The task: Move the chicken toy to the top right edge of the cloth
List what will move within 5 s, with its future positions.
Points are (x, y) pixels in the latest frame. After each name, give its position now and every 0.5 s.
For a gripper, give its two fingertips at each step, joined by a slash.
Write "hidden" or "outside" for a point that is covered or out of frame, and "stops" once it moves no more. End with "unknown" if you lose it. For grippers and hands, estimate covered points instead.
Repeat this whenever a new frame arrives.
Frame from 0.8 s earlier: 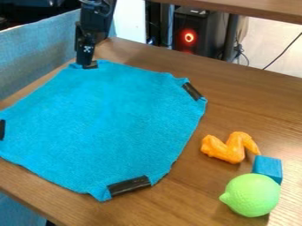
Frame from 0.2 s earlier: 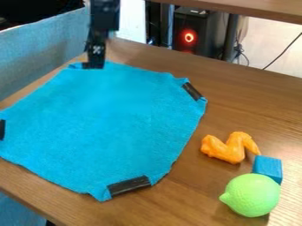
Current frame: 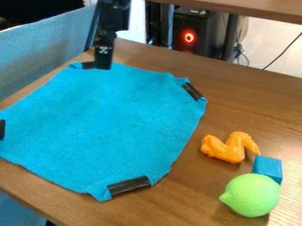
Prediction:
orange toy chicken wing: (230, 148) (230, 148) (230, 148) (230, 148) (230, 148) (232, 138) (221, 120) (191, 90) (161, 60) (162, 78) (163, 89)
black robot gripper: (103, 68)/(100, 54) (149, 98)/(151, 80) (185, 121)/(193, 101) (206, 135)/(222, 114) (224, 152)/(245, 129) (227, 155)/(243, 135) (218, 142)/(227, 125) (188, 106)/(189, 93) (159, 72)/(155, 62) (160, 81)/(154, 67) (160, 86)/(154, 70)

